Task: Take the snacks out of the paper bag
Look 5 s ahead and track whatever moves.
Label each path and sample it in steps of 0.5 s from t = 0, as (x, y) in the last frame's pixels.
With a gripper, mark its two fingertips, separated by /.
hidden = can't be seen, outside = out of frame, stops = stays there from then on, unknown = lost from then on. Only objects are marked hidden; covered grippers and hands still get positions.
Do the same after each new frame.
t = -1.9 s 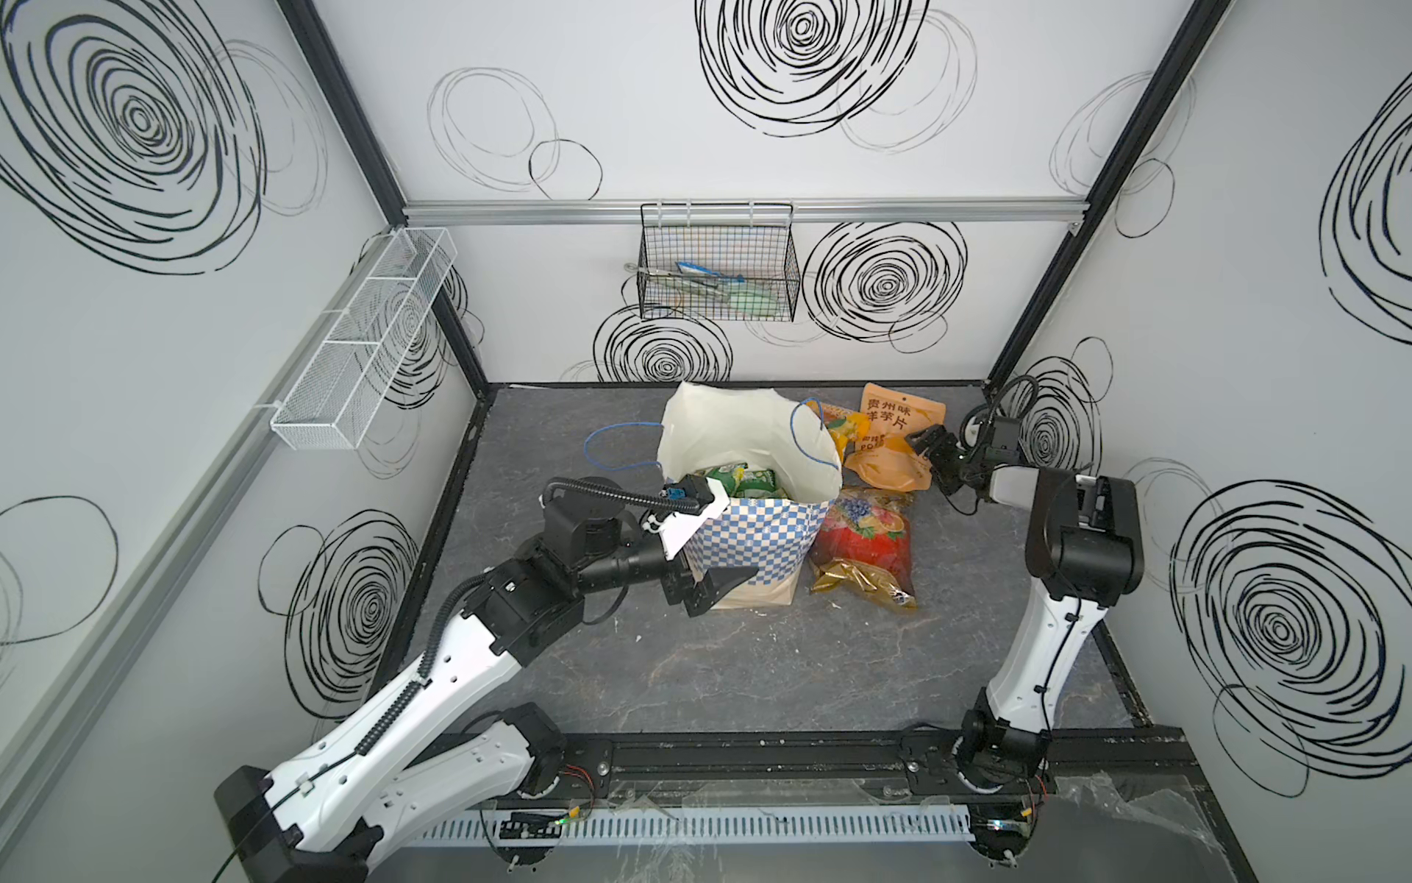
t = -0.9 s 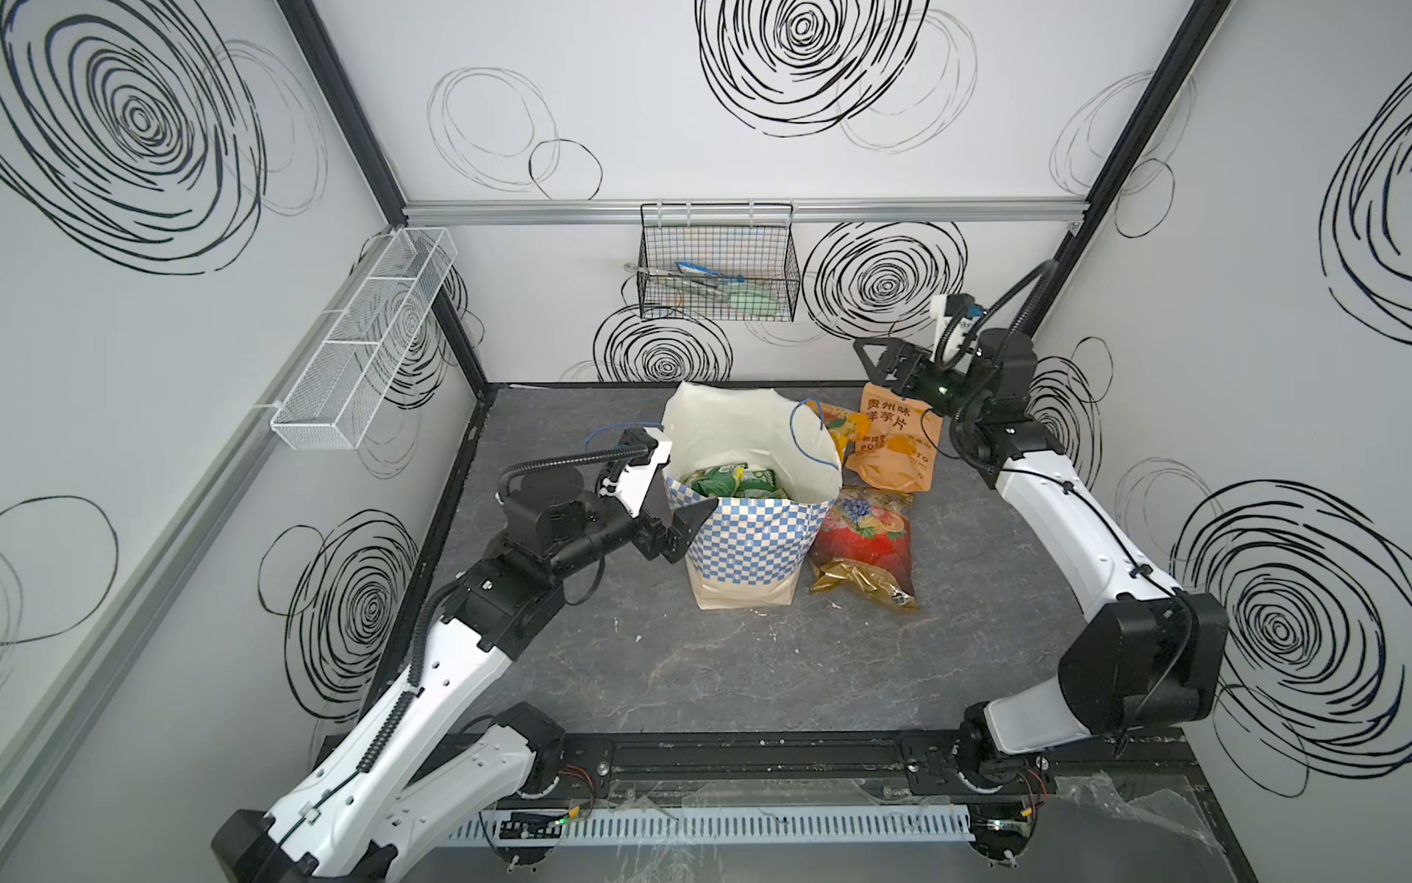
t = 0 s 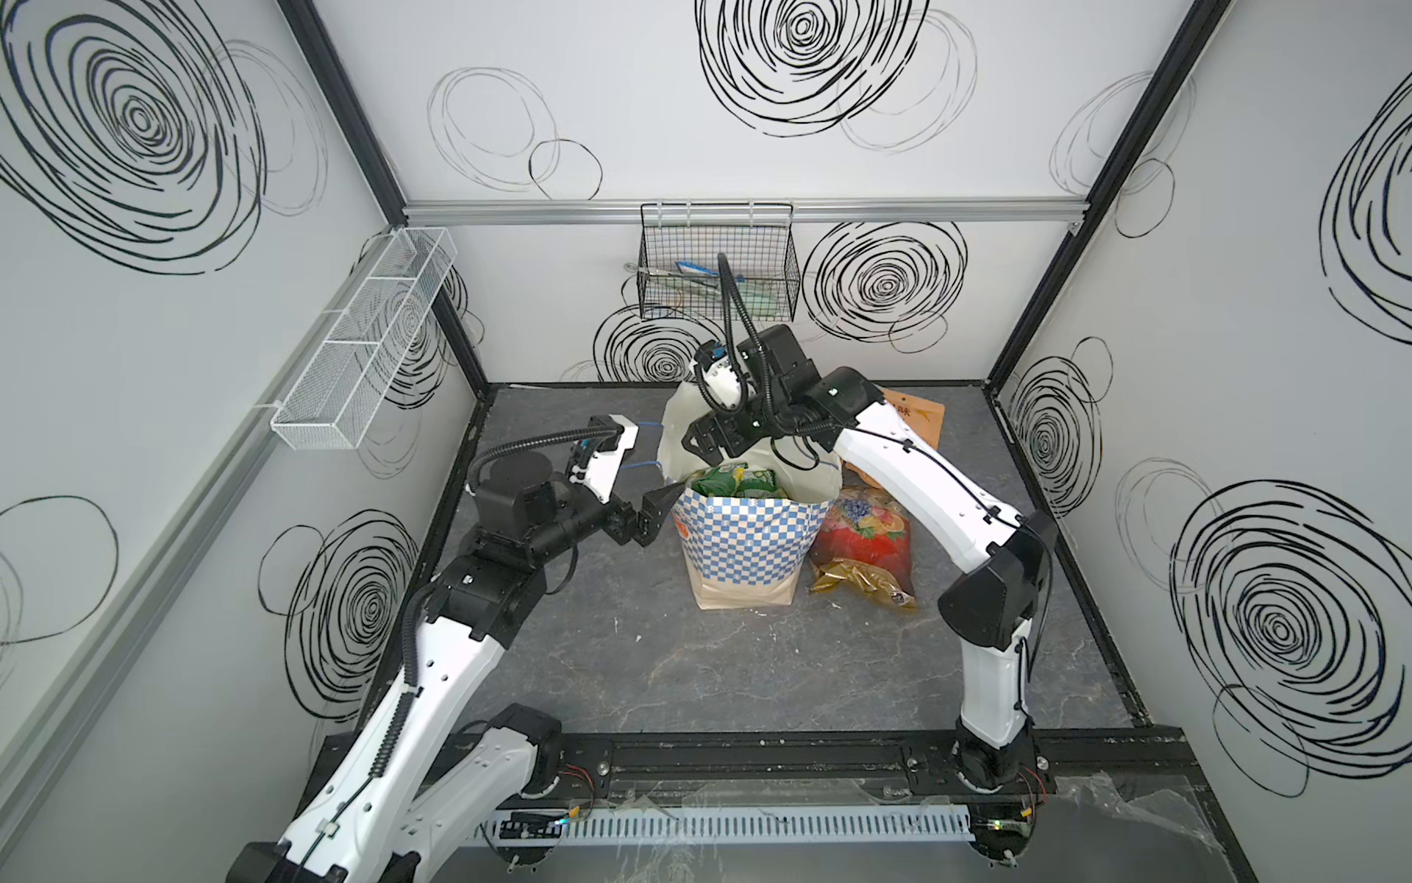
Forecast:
robot's right gripper: (684, 442)/(723, 417) (697, 496)/(734, 473) (709, 535)/(742, 516) (722, 522)/(726, 520) (721, 492)/(721, 492) (727, 437)/(727, 437) (716, 437)/(732, 431) (699, 507)/(736, 487) (699, 523)/(727, 507) (713, 509)/(719, 506) (724, 490)/(730, 487)

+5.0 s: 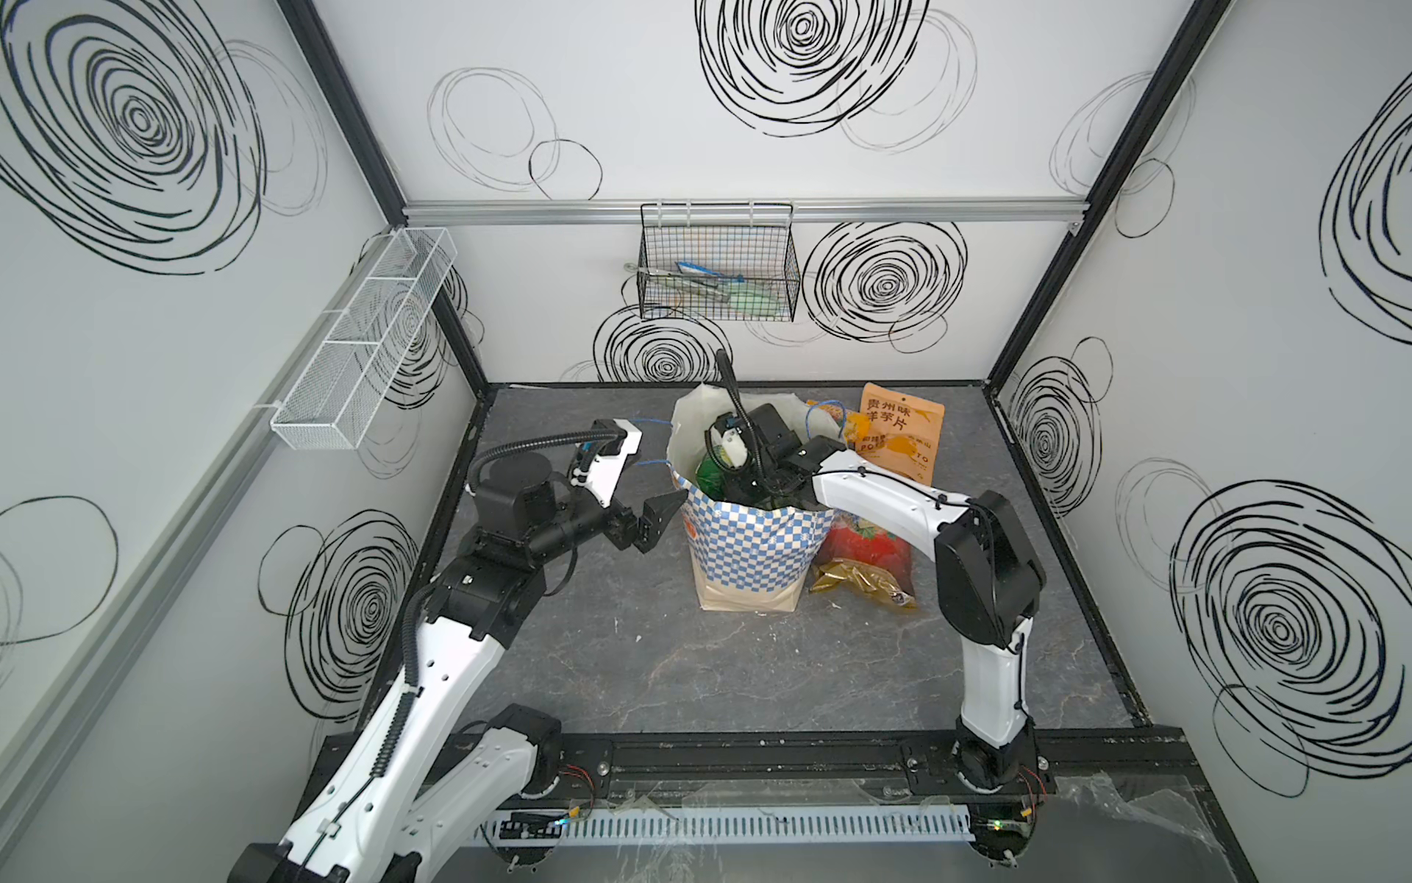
green snack packet: (724, 472) (724, 461) (726, 433) (726, 426) (741, 371) (871, 351) (935, 441) (950, 478) (959, 514) (951, 529) (968, 533)
robot's left gripper: (642, 455)/(686, 493) (642, 454)/(686, 493) (645, 455)/(688, 494) (647, 457)/(690, 497) (674, 471)/(708, 520) (724, 509)/(749, 573) (744, 532)/(768, 601) (741, 529)/(767, 596) (739, 530)/(766, 596) (735, 527)/(764, 592) (728, 523)/(758, 588)
robot's right gripper: (724, 490)/(729, 487) (722, 478)/(728, 476) (721, 441)/(727, 439) (721, 436)/(727, 434) (738, 389)/(744, 386) (855, 369)/(862, 366) (929, 453)/(937, 454) (957, 507)/(962, 511) (958, 517)/(962, 522) (946, 509)/(966, 539) (967, 463)/(989, 501)

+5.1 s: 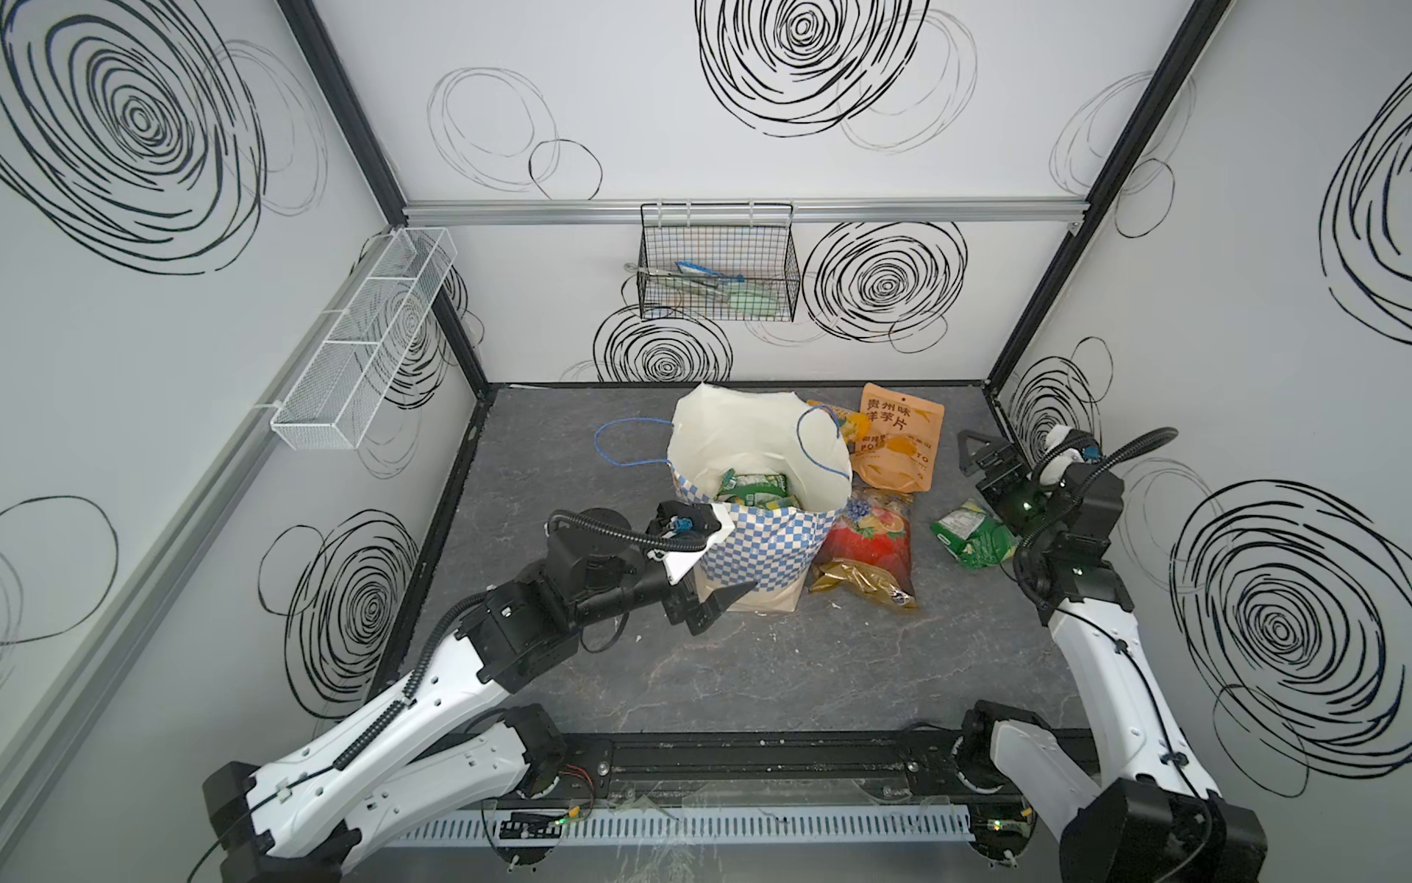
green and yellow snack packet: (755, 492) (755, 492) (755, 492) (755, 492) hidden hidden hidden (744, 499) (739, 484) (742, 460) (742, 433)
robot's left gripper: (723, 519)/(755, 583) (680, 486)/(724, 536) (637, 460)/(686, 499) (652, 466)/(696, 510) stops
robot's right gripper: (960, 436)/(984, 470) (821, 362)/(856, 358) (692, 429)/(731, 406) (721, 501)/(758, 476) (736, 539)/(773, 513) (722, 534)/(755, 514) (729, 518)/(738, 513) (730, 508)/(738, 504) (727, 471)/(734, 468) (733, 441)/(741, 438) (731, 424)/(739, 421)

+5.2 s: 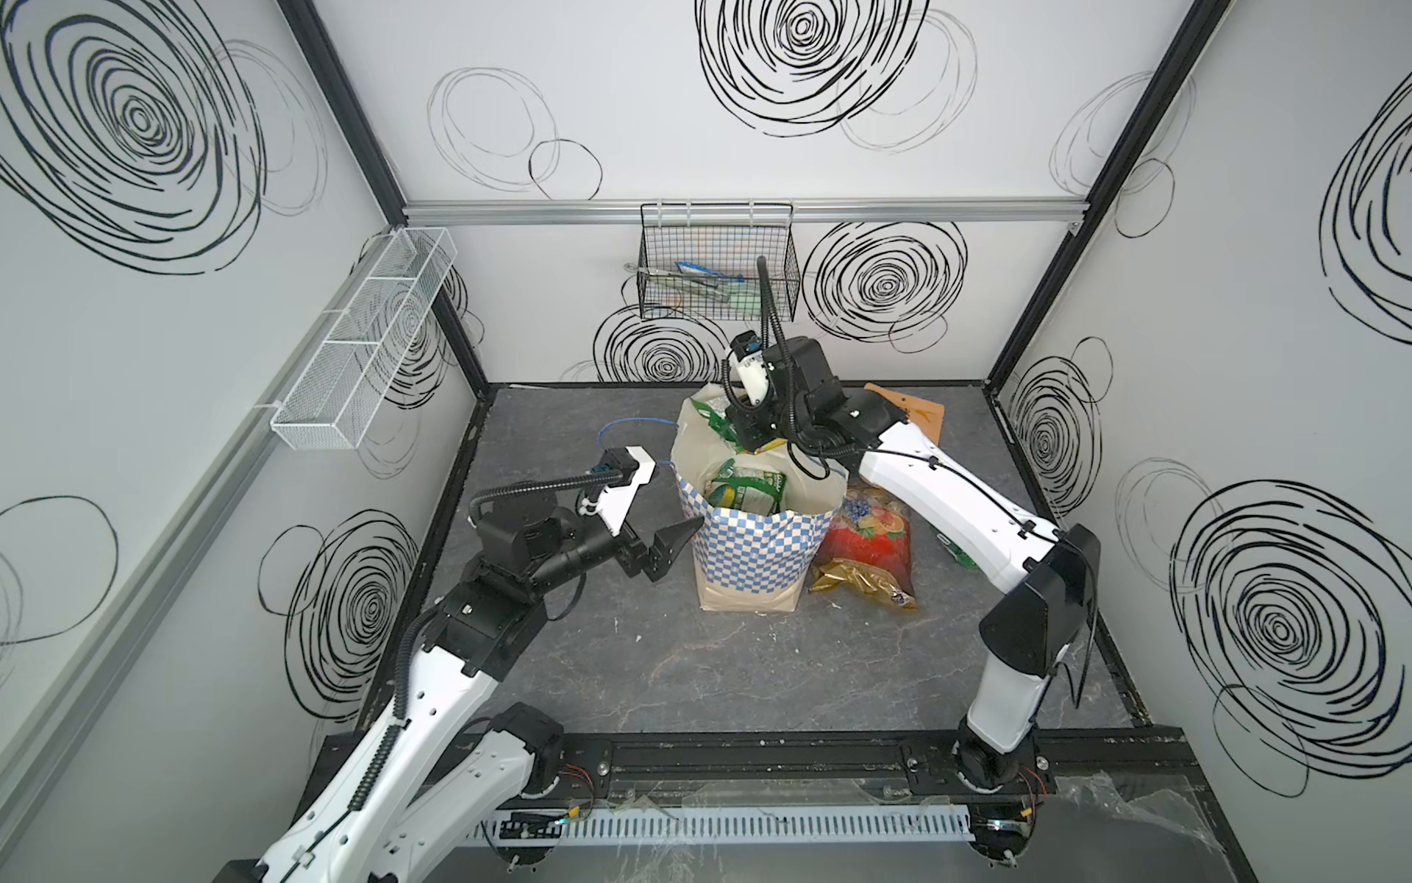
green and yellow snack packet: (741, 424) (760, 367) (860, 368) (946, 446) (950, 532) (942, 558) stops
robot's left gripper: (661, 472)/(702, 519) (705, 500)/(735, 561) (739, 538)/(761, 607) (744, 545)/(767, 617) (733, 535)/(761, 603) (729, 531)/(759, 597) (716, 521)/(752, 584) (677, 496)/(723, 548) (663, 484)/(711, 530) (666, 488)/(712, 537) (669, 490)/(714, 542)
robot's right gripper: (730, 413)/(737, 410) (745, 350)/(754, 346) (843, 341)/(853, 339) (944, 437)/(952, 440) (946, 521)/(951, 526) (926, 547)/(932, 553) (918, 523)/(945, 560) (925, 462)/(956, 484) (796, 386)/(837, 374) (693, 421)/(736, 393) (703, 470)/(744, 445)

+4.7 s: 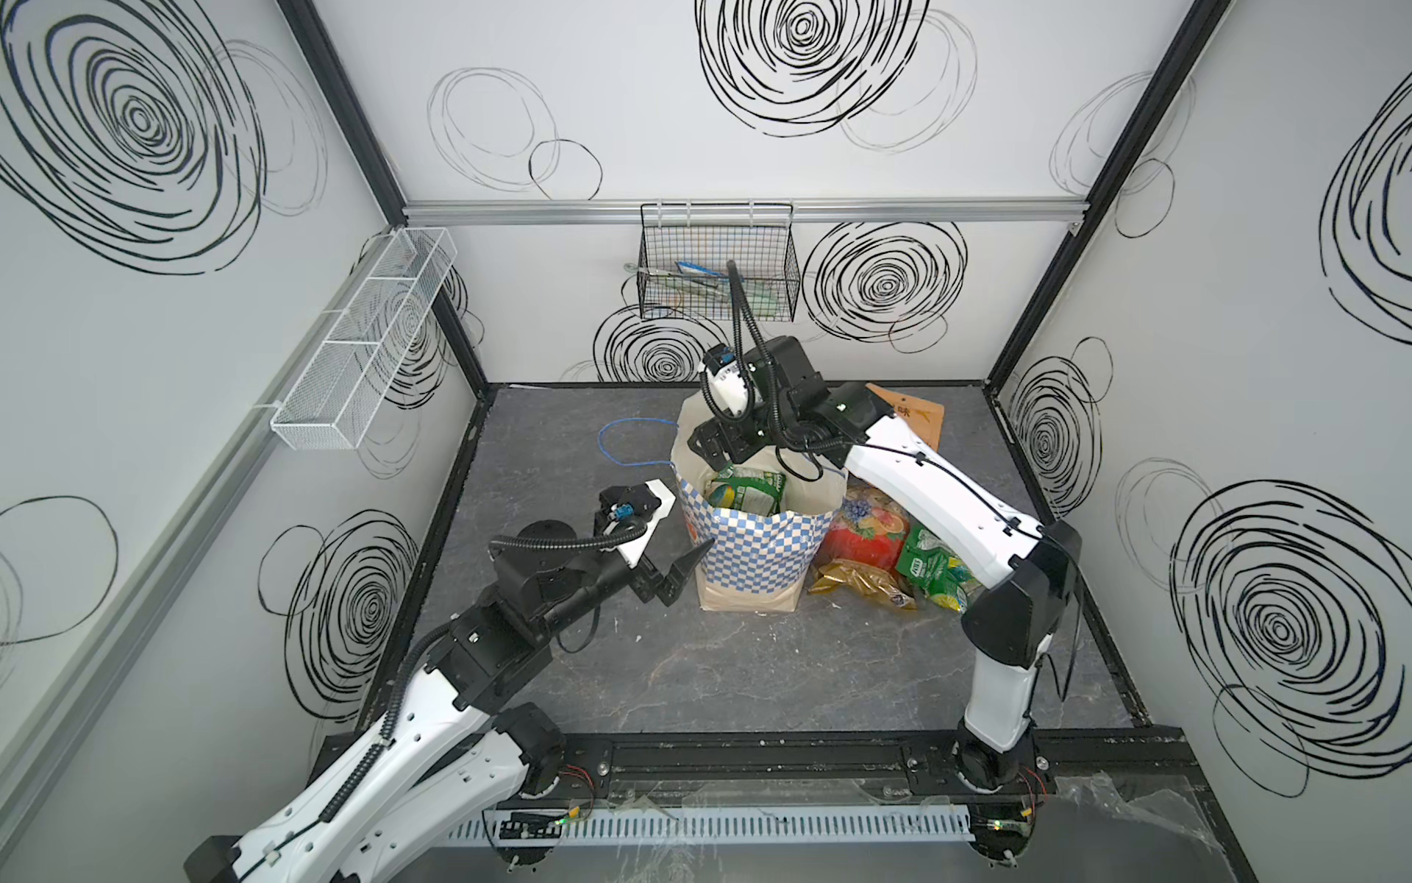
green and yellow snack packet: (746, 490) (746, 490) (746, 490) (746, 490) (746, 490) (735, 483) (722, 449) (723, 419) (725, 404) (752, 359) (846, 313)
robot's right gripper: (689, 443)/(731, 417) (712, 484)/(752, 459) (737, 522)/(777, 496) (736, 531)/(773, 511) (745, 524)/(752, 520) (745, 521)/(750, 518) (738, 481)/(743, 479) (740, 454)/(744, 452) (744, 435)/(748, 434) (759, 405)/(762, 404) (830, 355)/(835, 354)

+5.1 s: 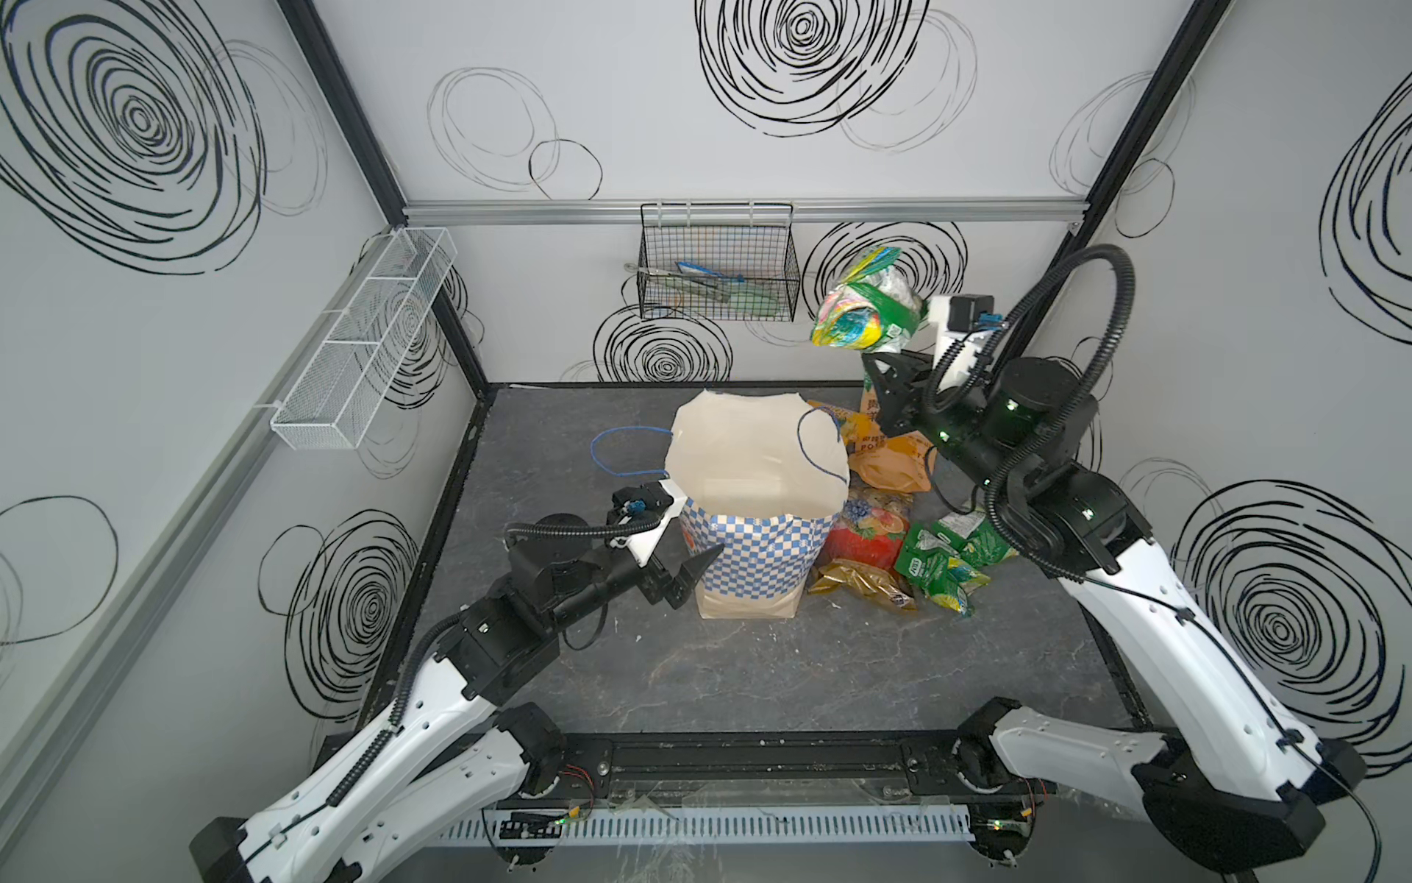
green and yellow snack packet: (867, 305) (977, 382) (962, 433) (946, 462) (941, 475) (940, 477) hidden hidden (939, 473) stops
robot's left gripper: (678, 494)/(722, 545) (698, 508)/(737, 566) (709, 519)/(745, 580) (710, 518)/(746, 578) (709, 517)/(746, 576) (704, 513)/(743, 571) (694, 506)/(736, 562) (681, 498)/(726, 551) stops
robot's right gripper: (861, 351)/(865, 351) (956, 415)/(959, 417) (943, 458)/(944, 461) (926, 479)/(930, 484) (928, 473)/(940, 489) (901, 396)/(940, 415) (781, 371)/(826, 354) (683, 440)/(728, 403) (709, 508)/(752, 476) (721, 565)/(761, 536) (725, 585)/(765, 558)

